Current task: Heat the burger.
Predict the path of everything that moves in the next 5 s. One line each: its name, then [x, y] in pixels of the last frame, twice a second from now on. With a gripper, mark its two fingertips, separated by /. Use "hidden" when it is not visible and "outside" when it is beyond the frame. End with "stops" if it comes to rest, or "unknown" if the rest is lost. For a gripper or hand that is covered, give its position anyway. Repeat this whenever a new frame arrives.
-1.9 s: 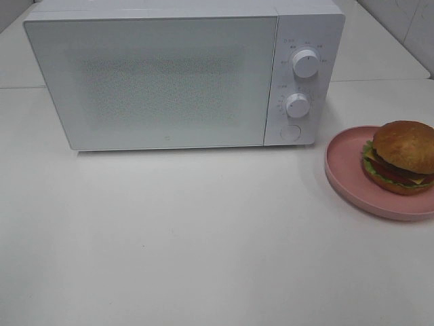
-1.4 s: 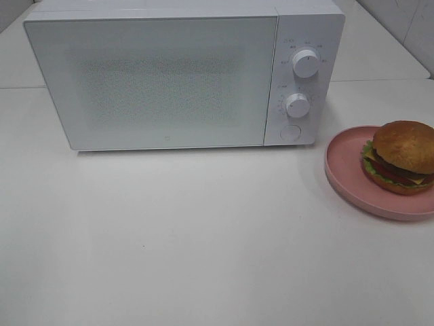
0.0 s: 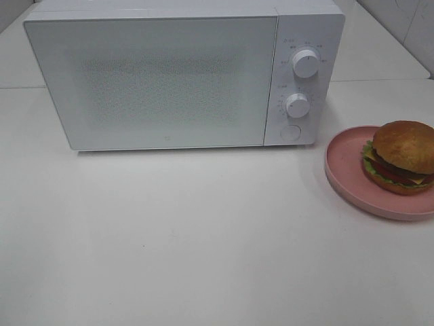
right gripper: outside outside outside outside outside outside outside [273, 122]/[274, 115] [263, 128]/[265, 122] [274, 128]/[274, 123] [285, 132]/[284, 127]

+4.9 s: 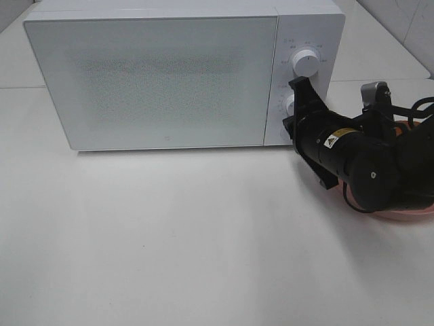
white microwave door: [159, 83] [159, 83] [159, 83] [159, 83] [159, 88] [143, 107] [114, 137] [100, 151] stops
right gripper: [286, 128]/[285, 122] [284, 138]/[283, 133] [283, 139]/[282, 135] [285, 136]/[285, 132] [288, 135]/[288, 131] [290, 132]/[289, 128] [290, 130]/[289, 125] [284, 134]/[283, 128] [271, 145]/[271, 138] [259, 156]/[259, 148] [289, 165]/[293, 158]

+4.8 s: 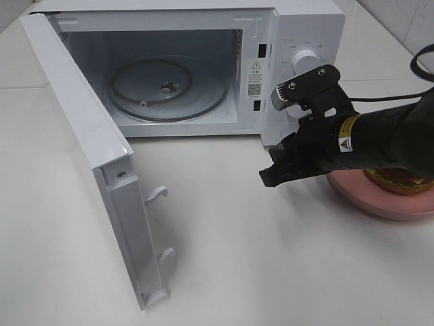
pink plate: [388, 173] [388, 173] [388, 173] [388, 173] [390, 174] [393, 176] [402, 180] [398, 191] [379, 197] [317, 194] [262, 189]
burger: [402, 158] [402, 158] [402, 158] [402, 158] [404, 158] [407, 160] [414, 163] [412, 174] [390, 177] [321, 168] [262, 161]
right gripper: [273, 158]/[271, 150] [323, 179]/[336, 174] [311, 196]/[330, 188] [318, 211]/[341, 198] [321, 205]/[357, 184] [335, 202]/[355, 188] [347, 202]/[359, 192] [353, 216]/[362, 206] [352, 233]/[358, 223] [319, 242]/[323, 232] [291, 233]/[293, 223]

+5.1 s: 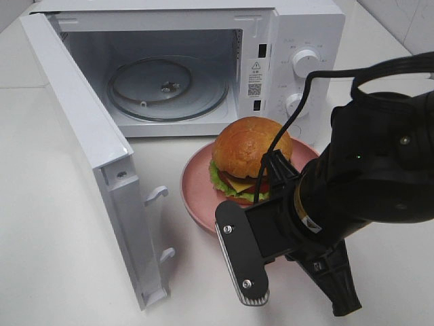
pink plate: [252, 187] [236, 188] [218, 189] [191, 151] [181, 139] [164, 120] [162, 103] [179, 93] [180, 96] [180, 98] [180, 99]
burger: [251, 160] [232, 161] [213, 160] [189, 123] [177, 113] [161, 100] [163, 80] [185, 71] [186, 73] stops
right gripper: [285, 231]/[288, 221] [277, 229]/[279, 218] [267, 225]/[270, 215] [239, 183]/[242, 173] [227, 165]/[230, 156] [204, 144]/[208, 135] [193, 128]/[197, 118] [193, 122]/[197, 111] [181, 122]/[186, 112] [169, 121]/[174, 112] [167, 118]/[184, 109]

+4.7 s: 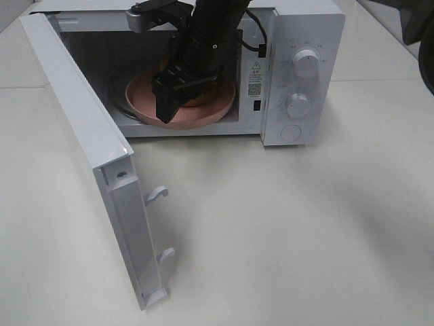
right gripper: [165, 121]/[170, 112] [168, 116]/[193, 107] [171, 112]/[216, 101] [249, 126]/[297, 111] [381, 121]/[433, 109] outside outside outside outside outside outside

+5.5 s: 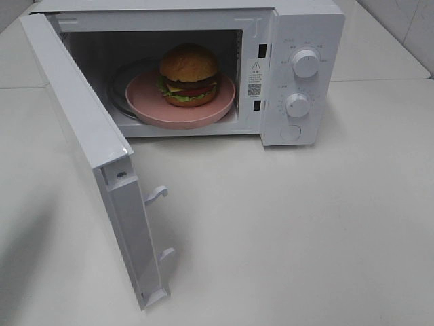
white microwave door: [98, 153] [98, 153] [145, 115] [159, 89] [159, 83] stops
left gripper: outside [26, 88]/[27, 80] [69, 84]/[71, 76] [137, 80]/[139, 73] [200, 76]/[203, 70] [209, 85]/[209, 81] [184, 102]/[180, 100] [107, 97]/[102, 96] [43, 69]/[38, 68] outside outside

